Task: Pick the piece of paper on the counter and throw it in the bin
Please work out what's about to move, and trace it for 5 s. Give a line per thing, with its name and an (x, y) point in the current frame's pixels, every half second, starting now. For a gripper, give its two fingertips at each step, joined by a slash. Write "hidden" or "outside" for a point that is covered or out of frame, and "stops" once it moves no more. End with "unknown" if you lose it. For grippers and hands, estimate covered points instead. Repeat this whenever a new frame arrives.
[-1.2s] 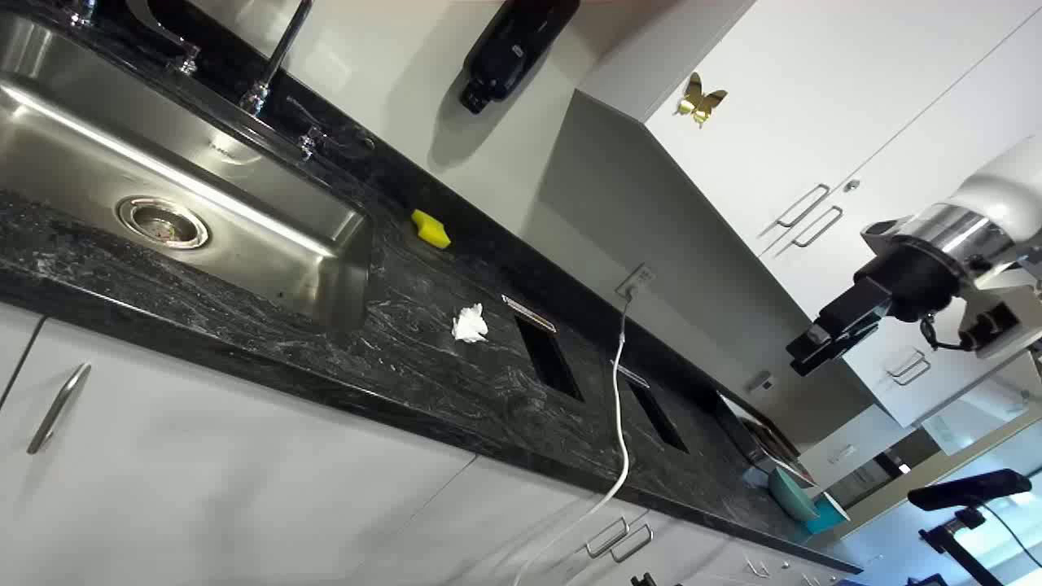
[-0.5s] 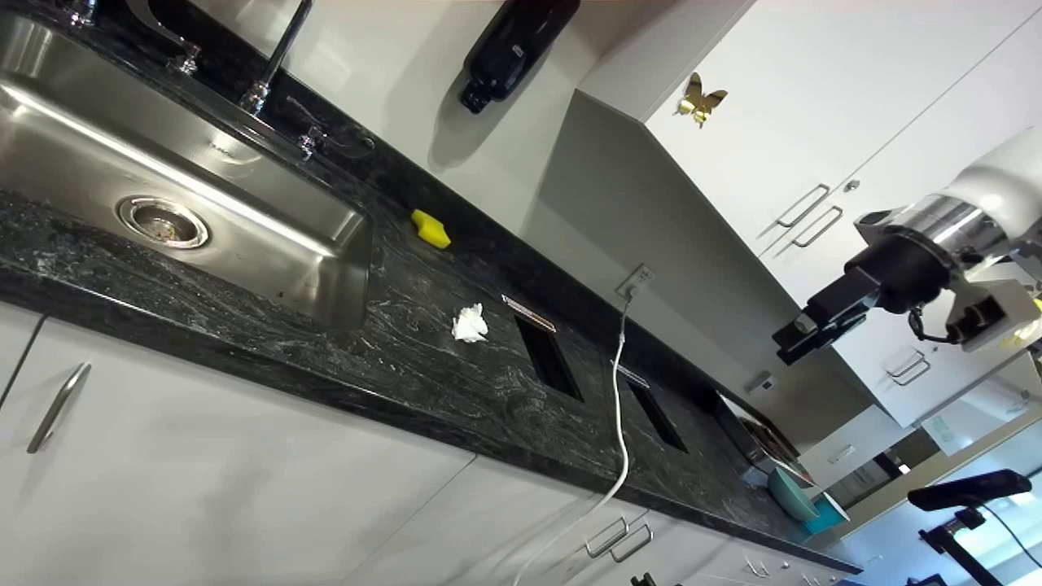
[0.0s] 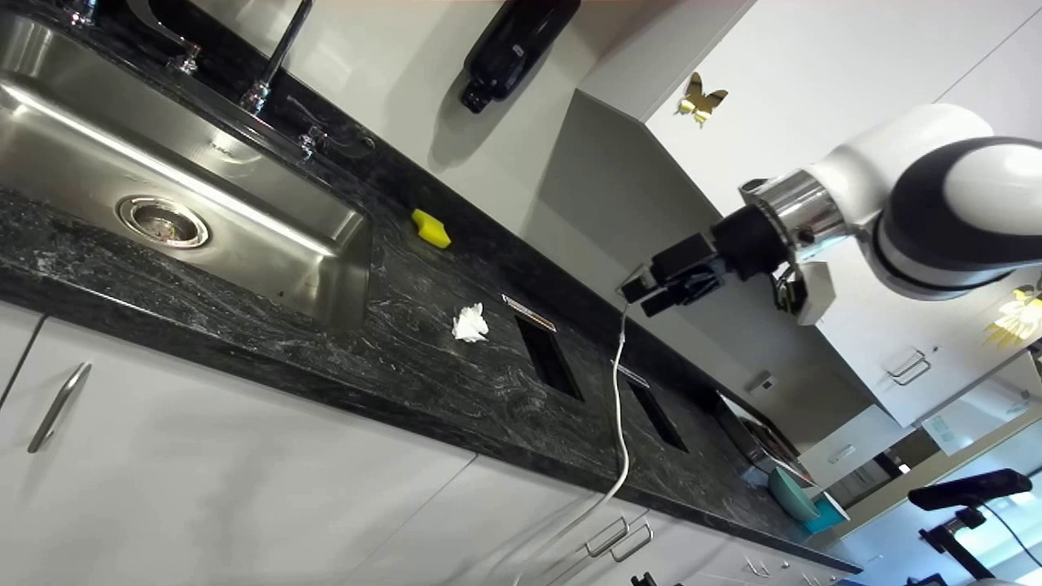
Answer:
crumpled white paper: (471, 324) (471, 324) (471, 324) (471, 324) (471, 324) (474, 327) (488, 326) (512, 314) (541, 309) (563, 327) hidden
gripper: (645, 308)/(628, 295) (559, 320)/(525, 314) (522, 298)/(485, 288) (508, 309)/(470, 297) (501, 326)/(463, 314) (494, 337)/(463, 325) (480, 338)/(472, 335) (491, 328)/(491, 328) (549, 316)/(548, 315) (571, 335)/(570, 335) (566, 351)/(561, 348)

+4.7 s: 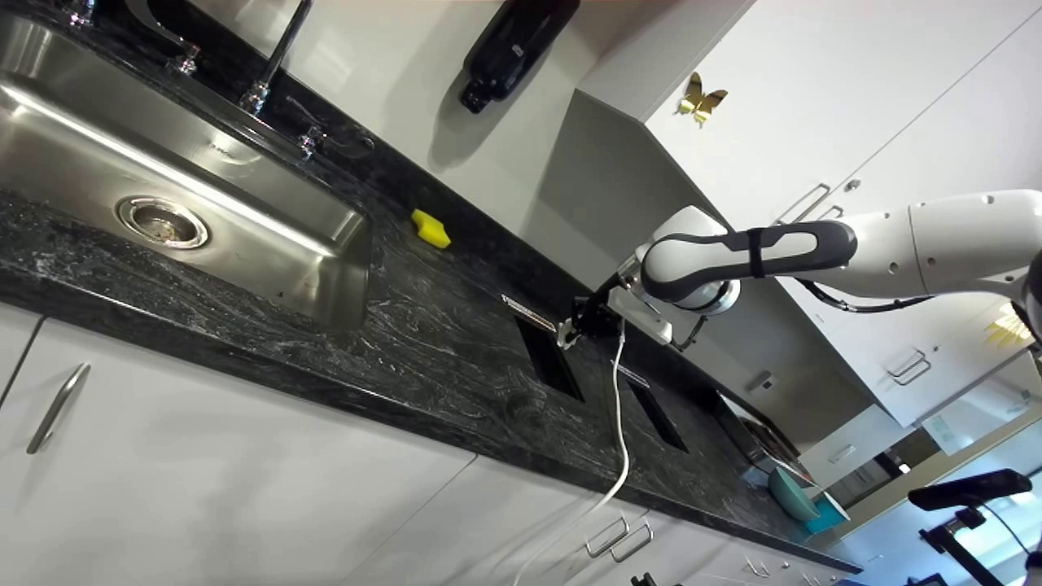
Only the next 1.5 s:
gripper: (570, 342)/(569, 342) (568, 353)/(557, 346) (581, 354)/(553, 336) (583, 341)/(554, 319)

